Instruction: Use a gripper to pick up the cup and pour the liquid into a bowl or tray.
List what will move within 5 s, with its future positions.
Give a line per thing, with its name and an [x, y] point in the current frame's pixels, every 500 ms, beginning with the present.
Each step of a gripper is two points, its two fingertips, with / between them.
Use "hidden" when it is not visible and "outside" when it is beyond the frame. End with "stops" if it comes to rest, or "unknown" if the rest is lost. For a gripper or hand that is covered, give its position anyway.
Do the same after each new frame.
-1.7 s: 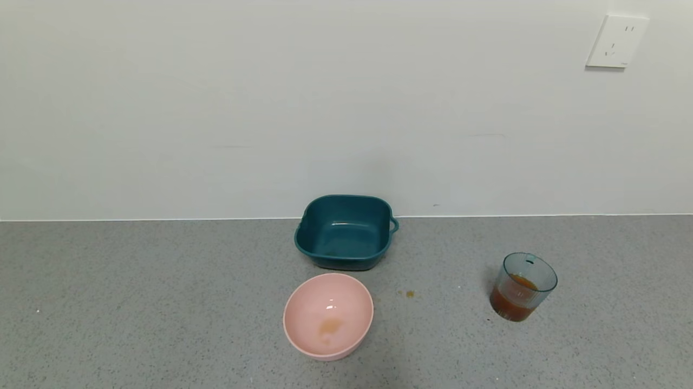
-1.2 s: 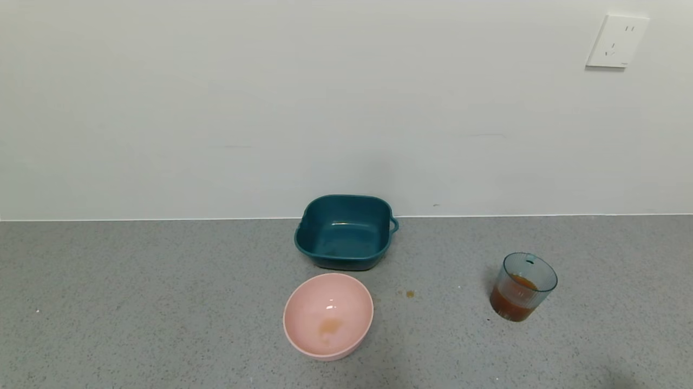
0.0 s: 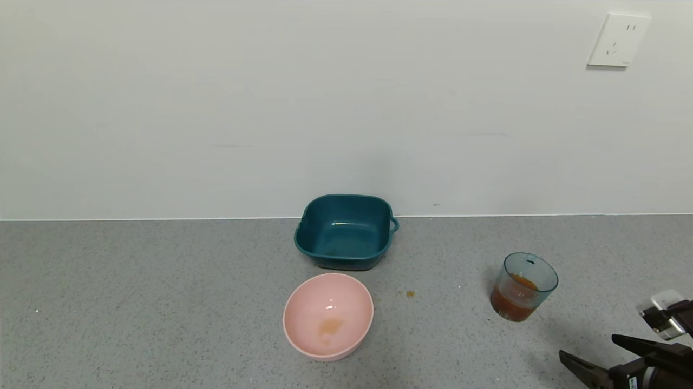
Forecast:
translucent blue cup: [523, 286] [523, 286] [523, 286] [523, 286] [523, 286] [523, 286] [523, 286] [524, 285] [525, 283] [526, 278] [530, 265]
robot's right gripper: [564, 356]/[615, 340] [545, 340]/[594, 325] [529, 333]/[575, 319] [519, 326]/[564, 313] [513, 316]/[556, 304] [505, 299]/[547, 288] [499, 290]/[541, 280] [497, 289]/[537, 280] [501, 289]/[533, 281] [502, 283]/[534, 275] [506, 279]/[538, 270]

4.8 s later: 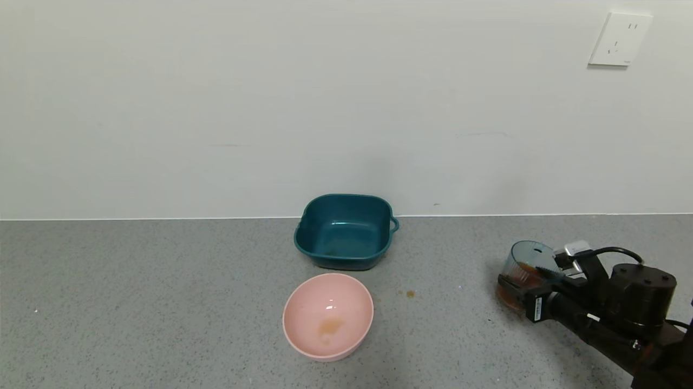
translucent blue cup: [528, 276] [533, 250] [538, 224] [524, 205] [502, 189] [481, 173] [457, 178] [433, 185] [423, 189] [413, 191] [407, 191]
robot's right gripper: [504, 280]/[537, 272] [511, 265]/[545, 257] [513, 229]/[551, 220] [500, 207]/[539, 197] [482, 188]/[521, 176] [455, 182]/[493, 169] [434, 189]/[469, 170] [413, 192]/[446, 173] [411, 200]/[441, 175] [400, 203]/[427, 176] [399, 203]/[422, 172]

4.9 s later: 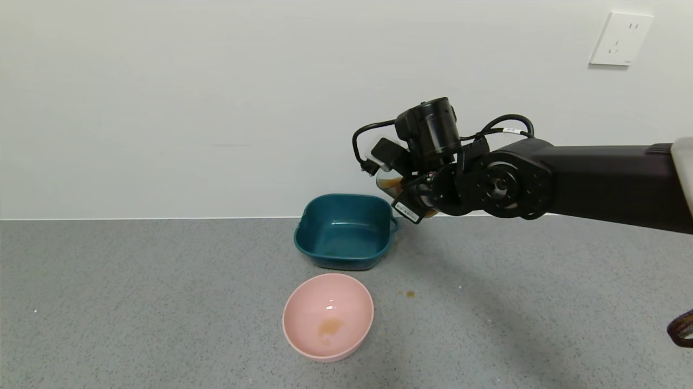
translucent blue cup: [408, 190] [402, 198] [397, 199] [396, 197] [395, 194] [394, 183] [394, 177] [394, 172] [395, 168] stops
robot's right gripper: [400, 202]/[424, 171] [397, 212]/[418, 179] [394, 216]/[410, 182] [396, 216]/[409, 180] [400, 216]/[408, 179] [400, 201]/[404, 164] [400, 192]/[400, 155] [402, 184]/[398, 147] [407, 178]/[400, 141] [405, 172]/[397, 134] [404, 168]/[394, 130]

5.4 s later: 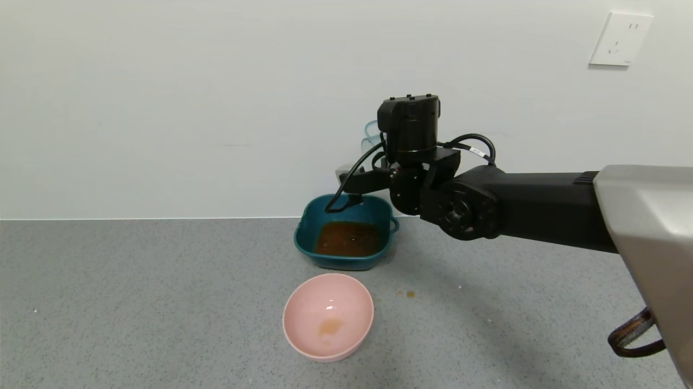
translucent blue cup: [392, 162] [398, 164] [424, 163] [450, 162] [488, 165] [527, 173] [550, 195] [554, 210] [540, 224] [520, 242] [512, 258]
robot's right gripper: [403, 169]/[394, 131] [404, 177]/[403, 137] [413, 193]/[427, 153] [435, 181]/[464, 144] [475, 177]/[514, 146] [504, 186]/[547, 163] [521, 203]/[568, 188] [523, 219]/[569, 209] [511, 231]/[553, 223] [498, 250]/[537, 242] [492, 263]/[529, 255]

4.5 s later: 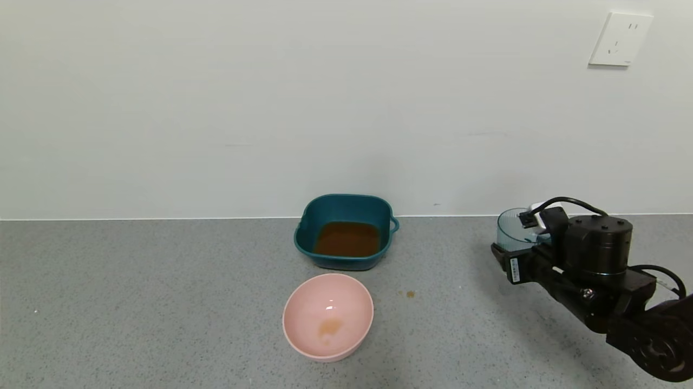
translucent blue cup: [521, 241] [513, 258] [508, 263] [505, 267] stops
robot's right gripper: [498, 249]/[537, 241] [493, 263]/[530, 255] [489, 271]/[524, 262] [488, 275]/[523, 266] [486, 276]/[524, 266] [483, 276]/[526, 266] [482, 278]/[526, 267] [492, 284]/[539, 272] [510, 294]/[561, 281] [538, 308]/[596, 296] [580, 323]/[648, 315]

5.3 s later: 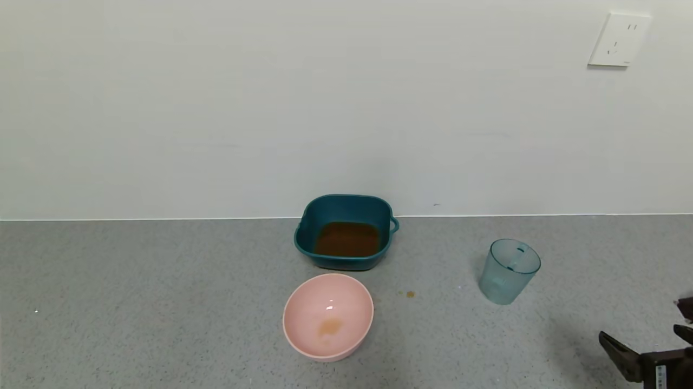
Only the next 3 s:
robot's right gripper: [606, 337]/[679, 330] [657, 370]/outside outside outside outside outside outside

